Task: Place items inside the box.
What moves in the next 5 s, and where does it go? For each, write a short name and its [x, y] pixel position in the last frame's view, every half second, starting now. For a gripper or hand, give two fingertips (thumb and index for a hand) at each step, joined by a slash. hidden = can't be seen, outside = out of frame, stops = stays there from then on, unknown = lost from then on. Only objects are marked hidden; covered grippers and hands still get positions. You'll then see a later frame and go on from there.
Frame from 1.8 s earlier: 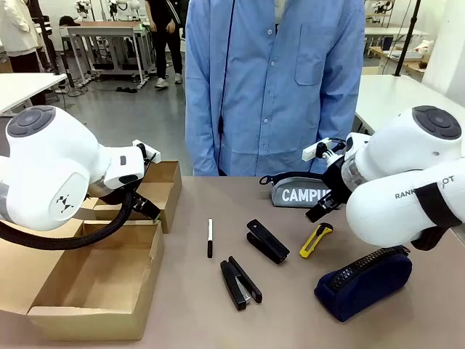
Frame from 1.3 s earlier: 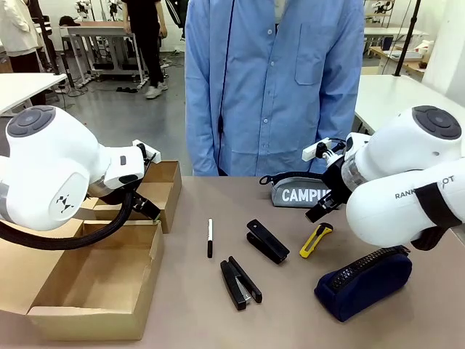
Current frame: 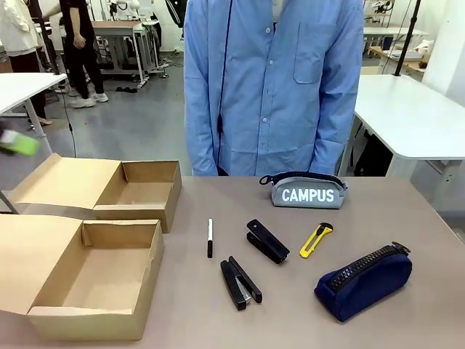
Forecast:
navy blue pencil case: [364, 282] [364, 282] [364, 282] [364, 282] [363, 282] [327, 238] [249, 151] [186, 143] [132, 172] [131, 184] [133, 186]
hand on the left: outside outside outside outside outside outside [238, 121]/[234, 130] [183, 126]/[176, 137] [130, 162]/[116, 167] [137, 172]/[114, 180] [144, 171]/[119, 180]
hand on the right: outside outside outside [312, 182]/[320, 192] [353, 233]/[367, 250] [334, 211]/[337, 229] [265, 134]/[258, 140] [256, 122]/[260, 135] outside outside outside
robot's left gripper: [40, 151]/[23, 148] outside outside outside stops

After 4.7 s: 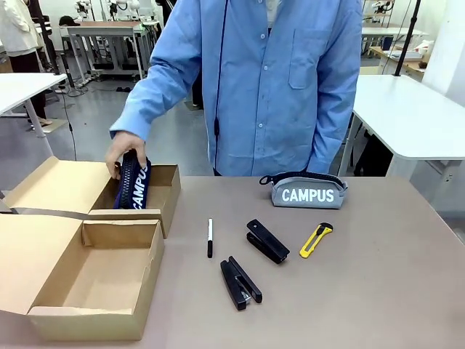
gray CAMPUS pencil case: [308, 190] [308, 190] [308, 190] [308, 190] [308, 190] [308, 190] [308, 190] [308, 191] [309, 192] [309, 192] [326, 179]
black stapler: [267, 241] [267, 241] [267, 241] [267, 241] [267, 241] [267, 241] [267, 241] [267, 241] [267, 241] [253, 202] [212, 158]
hand on the left: [144, 168]/[116, 178] [143, 172]/[121, 181] [143, 177]/[126, 185] [185, 145]/[179, 150] outside outside outside outside [285, 254]/[264, 255] [264, 197]/[252, 218] [209, 144]/[215, 174]
robot's right gripper: outside outside [423, 194]/[454, 230] [370, 180]/[386, 207] [368, 161]/[371, 183] [341, 164]/[342, 182] [315, 173]/[318, 190] [307, 190]/[307, 191] [309, 189]/[310, 191] [310, 191]/[311, 192] [318, 182]/[318, 183]

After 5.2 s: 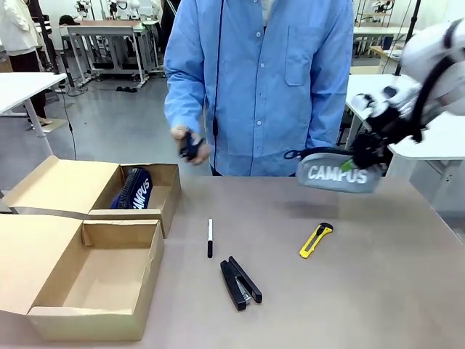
gray CAMPUS pencil case: [338, 170] [407, 198] [410, 234] [347, 233] [243, 244] [194, 273] [148, 259] [102, 246] [102, 248] [105, 252] hidden
black stapler: [190, 145] [150, 190] [155, 196] [156, 197] [156, 197] [156, 197] hidden hidden [156, 197] hidden hidden
hand on the left: [182, 135]/[195, 161] [160, 187]/[137, 190] [183, 177]/[170, 183] [211, 149]/[207, 159] outside outside outside outside outside outside outside
robot's right gripper: [338, 169]/[339, 171] [411, 198]/[413, 200] [422, 227]/[423, 230] [354, 226]/[354, 228] [221, 255]/[218, 257] [197, 271]/[194, 273] [142, 249]/[138, 249] [96, 246]/[92, 244] [113, 252]/[109, 251] [110, 256]/[106, 255] [99, 251]/[95, 249]

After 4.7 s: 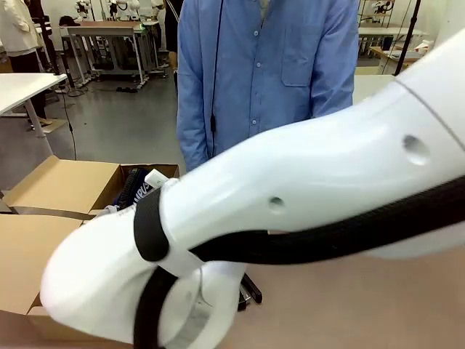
gray CAMPUS pencil case: [109, 254] hidden hidden hidden hidden [115, 268] stops
yellow utility knife: hidden [318, 237] hidden hidden hidden hidden hidden [164, 200] stops
hand on the left: outside outside outside [243, 138]/[236, 147] [203, 162]/[194, 169] [163, 186]/[151, 190] [190, 167]/[184, 175] [217, 149]/[218, 160] outside outside outside
robot's right gripper: [108, 256]/[105, 254] [95, 250]/[91, 248] [103, 259]/[100, 257] [101, 264]/[96, 262] [100, 260]/[79, 253] [109, 259]/[67, 243] [120, 259]/[74, 244] [196, 248]/[155, 229] [221, 251]/[189, 223] [238, 254]/[213, 223] [298, 208]/[294, 164]

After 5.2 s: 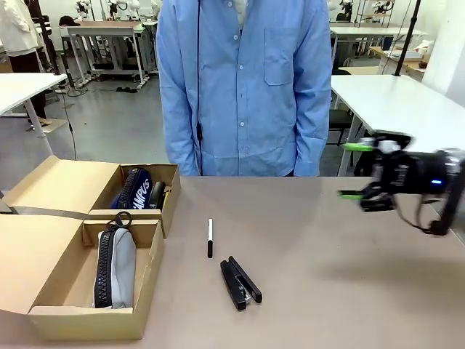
white pen with black cap: [210, 238] [210, 238] [210, 238] [210, 238] [210, 238] [210, 235] [212, 220] [160, 158] [151, 193] [151, 197] [150, 199]
hand on the left: outside outside outside [222, 172]/[218, 180] [222, 213]/[215, 224] [221, 241]/[211, 255] [217, 227]/[211, 224] [163, 161]/[153, 160] [157, 182]/[150, 191] outside outside
robot's right gripper: [334, 194]/[341, 149] [453, 210]/outside [446, 212]/outside [446, 212]/outside [445, 213]/[464, 176] [327, 228]/[321, 204] [339, 237]/[336, 216] outside [448, 201]/[446, 179] [297, 253]/[278, 248] [279, 269]/[260, 267]

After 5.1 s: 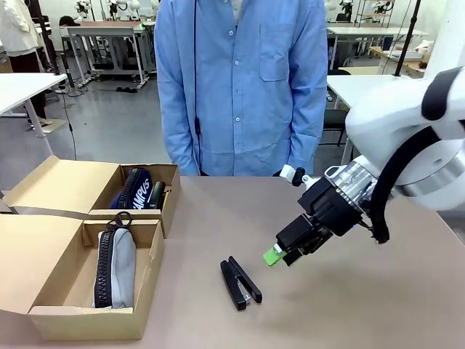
black stapler with silver magazine: [240, 283] [240, 283] [240, 283] [240, 283] [240, 283] [238, 283] [238, 282] [224, 271] [257, 228] [287, 204] [304, 189]
cardboard box with hinged lid: [105, 196] [105, 196] [105, 196] [105, 196] [111, 194] [132, 187] [134, 196] stops
hand on the left: outside outside outside [168, 168]/[162, 179] [101, 136]/[101, 156] [126, 122]/[127, 139] [175, 158]/[161, 161] [174, 161]/[162, 163] [177, 166]/[163, 167] [182, 157]/[173, 162] [185, 152]/[178, 159]
hand on the right: outside outside outside outside [158, 174]/[151, 190] [160, 184]/[155, 201] [155, 188]/[159, 200] [154, 188]/[157, 196] [158, 193]/[161, 212] [168, 186]/[170, 206] [174, 182]/[175, 203]
robot's right gripper: [283, 265]/[265, 262] [262, 273]/[230, 277] [260, 282]/[224, 291] [254, 279]/[220, 293] [253, 284]/[220, 298] [247, 287]/[225, 296] [245, 289]/[230, 295] [229, 279]/[213, 282] [257, 245]/[248, 239] [290, 208]/[282, 199] [303, 203]/[296, 192]

